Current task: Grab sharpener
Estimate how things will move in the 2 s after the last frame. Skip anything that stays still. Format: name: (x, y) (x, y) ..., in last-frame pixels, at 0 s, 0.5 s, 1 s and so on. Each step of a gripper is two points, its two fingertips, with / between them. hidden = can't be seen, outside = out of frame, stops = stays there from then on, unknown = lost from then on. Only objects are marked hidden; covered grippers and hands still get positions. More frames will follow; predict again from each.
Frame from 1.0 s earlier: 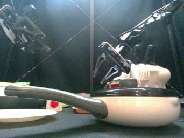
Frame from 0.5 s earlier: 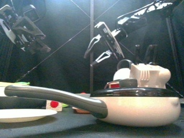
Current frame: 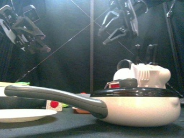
right gripper: (99, 35)/(104, 44) (131, 31)/(133, 39) (149, 38)/(148, 44) (154, 41)/(156, 46) (154, 43)/(156, 48)

